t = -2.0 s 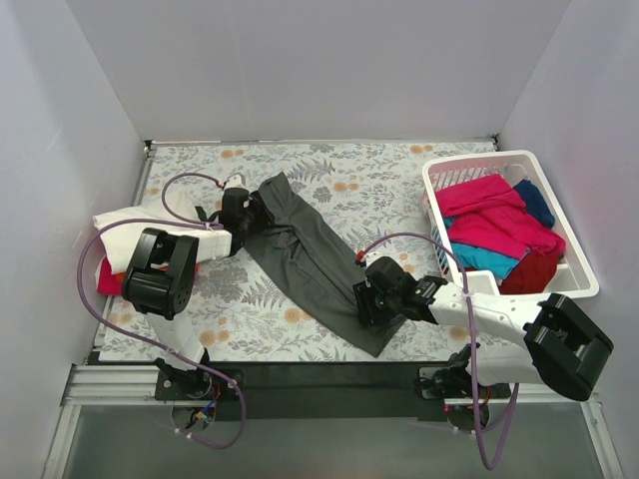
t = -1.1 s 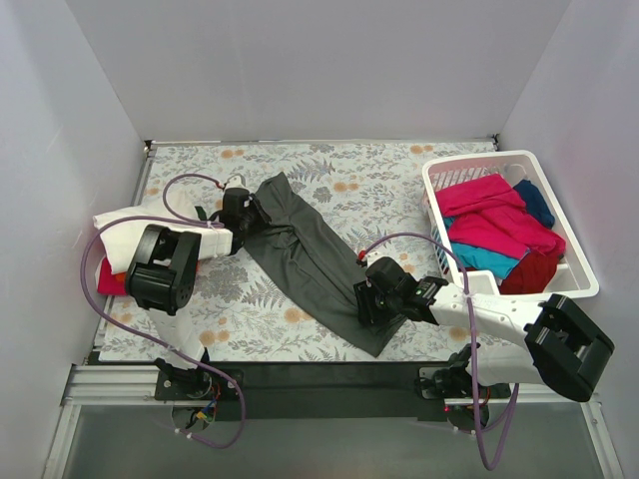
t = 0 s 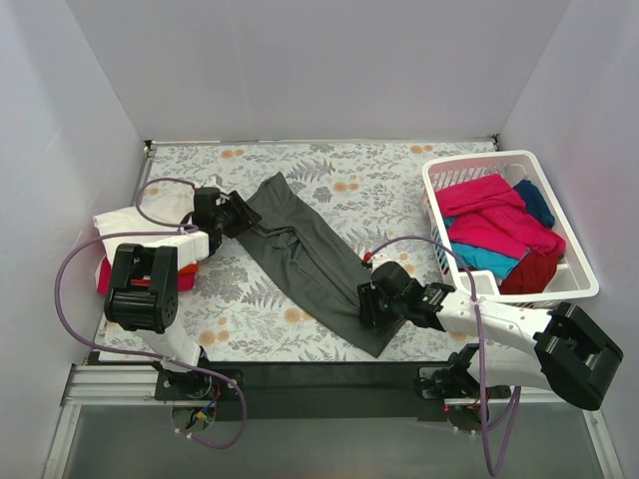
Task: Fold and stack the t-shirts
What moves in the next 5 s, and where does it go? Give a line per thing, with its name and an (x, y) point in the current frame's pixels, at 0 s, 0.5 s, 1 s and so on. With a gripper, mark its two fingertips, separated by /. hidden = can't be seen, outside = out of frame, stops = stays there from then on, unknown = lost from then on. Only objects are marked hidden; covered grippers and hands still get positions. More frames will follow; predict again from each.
dark grey t-shirt: (315, 265) (316, 265) (316, 265) (316, 267) (318, 271) (320, 273) (322, 270) (321, 263) (320, 252) (321, 249) (321, 247)
robot's left gripper: (250, 224)/(261, 217) (271, 227)/(282, 223) (266, 232)/(278, 229) (260, 232)/(274, 227) (260, 232)/(274, 227) (257, 208)/(273, 203) (255, 240)/(271, 233) (270, 212)/(285, 206) (285, 186)/(300, 181) (283, 192)/(299, 188) (285, 203)/(300, 199)
robot's right gripper: (360, 319)/(373, 314) (360, 318)/(373, 313) (360, 318)/(373, 313) (368, 320)/(371, 319) (367, 337)/(377, 332) (355, 319)/(374, 309) (366, 319)/(385, 308) (364, 330)/(382, 321) (341, 324)/(360, 312) (329, 253)/(349, 242) (329, 245)/(347, 236)

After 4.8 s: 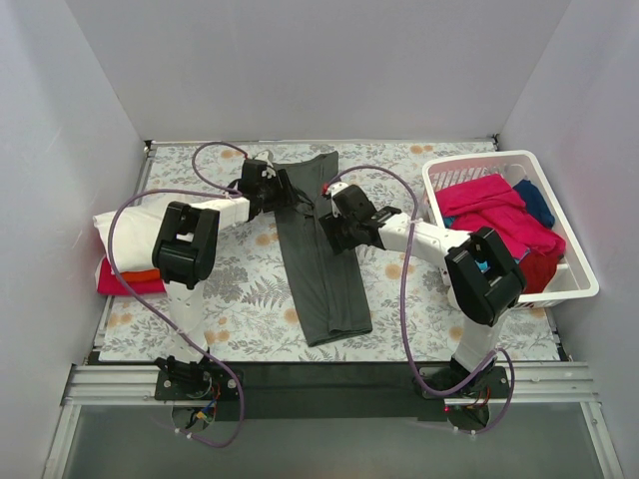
dark grey t-shirt: (321, 249) (322, 244) (322, 242) (321, 242) (321, 242) (321, 242) (321, 242) (321, 242) (321, 242) (321, 243) (326, 260)
robot's left gripper: (283, 204)/(298, 199) (296, 197)/(311, 193) (305, 190)/(319, 187) (286, 186)/(304, 184) (278, 276)/(298, 275) (278, 309)/(299, 308) (276, 316)/(296, 314) (280, 324)/(296, 323) (282, 330)/(294, 329) (290, 334)/(294, 333) (297, 352)/(301, 352)
robot's right gripper: (333, 247)/(351, 237) (331, 257)/(348, 248) (330, 257)/(347, 248) (334, 263)/(352, 253) (344, 328)/(362, 317) (347, 328)/(367, 319) (340, 326)/(360, 317) (336, 327)/(356, 318) (334, 329)/(349, 321) (345, 329)/(347, 328) (350, 349)/(352, 348)

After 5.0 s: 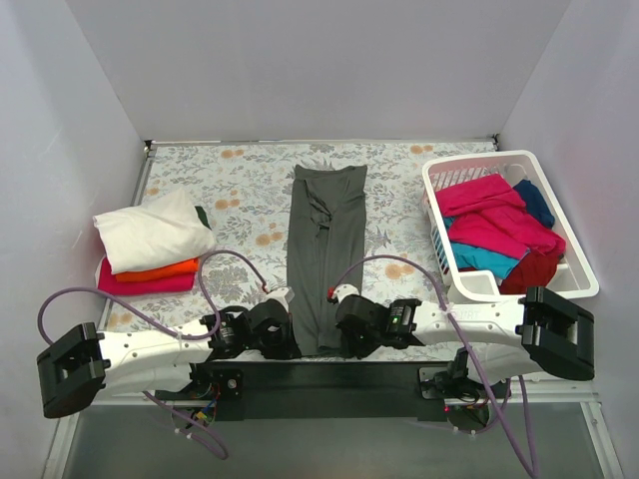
dark grey t-shirt: (326, 260) (328, 257) (330, 253) (332, 249) (332, 242) (332, 237) (332, 233) (332, 233) (335, 237) (335, 250) (332, 258)
robot's left gripper: (298, 354)/(302, 354) (304, 356)/(308, 356) (305, 317)/(308, 317) (306, 277)/(309, 276) (301, 245)/(305, 245) (301, 232)/(305, 232) (289, 221)/(303, 220) (319, 252)/(333, 252) (328, 276)/(339, 277) (329, 290)/(340, 290) (324, 302)/(337, 303)
robot's right gripper: (350, 352)/(352, 350) (362, 364)/(364, 362) (359, 319)/(362, 317) (355, 289)/(358, 287) (358, 257)/(361, 255) (360, 239)/(363, 238) (362, 230)/(379, 224) (348, 239)/(363, 233) (334, 253)/(347, 247) (326, 244)/(338, 239) (340, 234)/(355, 229)

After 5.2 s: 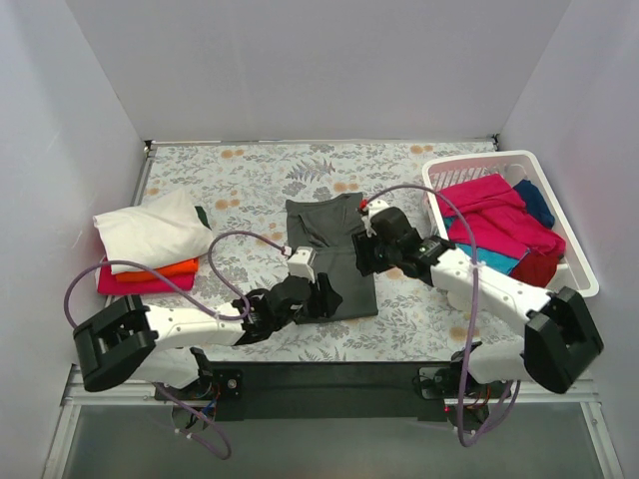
dark grey t-shirt: (332, 258) (330, 258) (329, 258) (329, 259) (334, 278) (341, 301) (345, 320) (342, 320) (343, 307) (344, 299) (344, 291)
robot's left gripper: (324, 295)/(341, 297) (282, 317)/(302, 314) (286, 316)/(305, 312) (295, 319)/(304, 317) (302, 328)/(306, 327) (303, 360)/(306, 361) (305, 383)/(308, 384) (315, 348)/(317, 349) (310, 302)/(313, 303) (307, 280)/(311, 281) (299, 267)/(303, 267)
robot's right gripper: (358, 265)/(374, 259) (371, 305)/(387, 300) (367, 309)/(382, 304) (363, 310)/(375, 306) (368, 326)/(370, 325) (378, 357)/(381, 356) (384, 385)/(386, 383) (371, 353)/(373, 351) (383, 310)/(386, 308) (383, 285)/(386, 284) (378, 264)/(381, 262)

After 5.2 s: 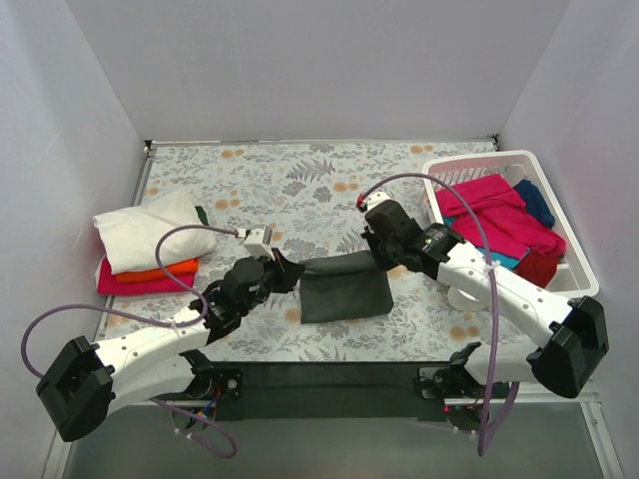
dark grey t-shirt: (344, 287) (344, 287) (343, 286) (343, 286) (343, 285) (343, 283) (343, 282) (346, 281) (351, 280) (329, 269) (286, 242)
robot's left gripper: (300, 265)/(304, 265) (296, 262)/(302, 262) (284, 235)/(307, 232) (288, 284)/(308, 280) (285, 294)/(304, 289) (283, 298)/(302, 293) (295, 298)/(312, 293) (316, 292)/(333, 288) (339, 291)/(342, 291) (315, 278)/(319, 278) (280, 247)/(286, 248)
robot's right gripper: (378, 257)/(381, 256) (375, 255)/(381, 253) (383, 237)/(406, 230) (350, 277)/(364, 269) (332, 274)/(346, 267) (345, 239)/(362, 233) (376, 282)/(381, 280) (378, 287)/(381, 286) (376, 287)/(379, 286) (367, 269)/(382, 263) (364, 208)/(383, 202)

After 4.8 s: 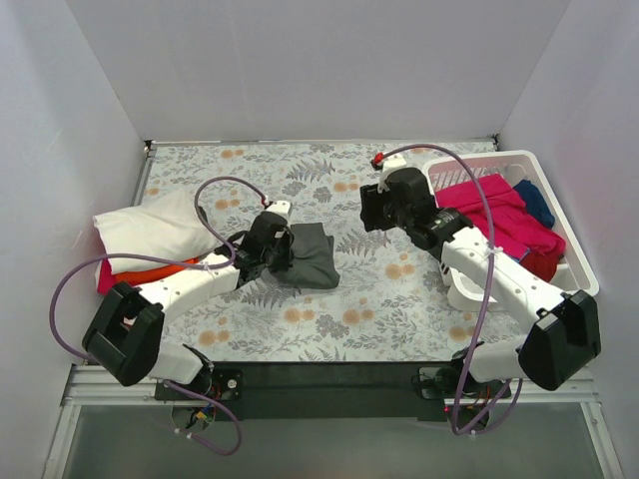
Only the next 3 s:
dark grey t-shirt: (305, 256) (258, 222) (205, 206) (174, 209) (166, 219) (160, 225) (158, 227)
robot's left gripper: (287, 254)/(292, 255) (256, 217)/(261, 218) (181, 193)/(187, 192) (151, 198)/(157, 197) (89, 208)/(130, 191) (156, 204)/(195, 187) (207, 211)/(241, 201)
robot's right gripper: (362, 215)/(381, 209) (363, 205)/(380, 199) (362, 208)/(378, 200) (360, 209)/(375, 201) (360, 211)/(376, 202) (367, 217)/(387, 208) (382, 228)/(407, 219)

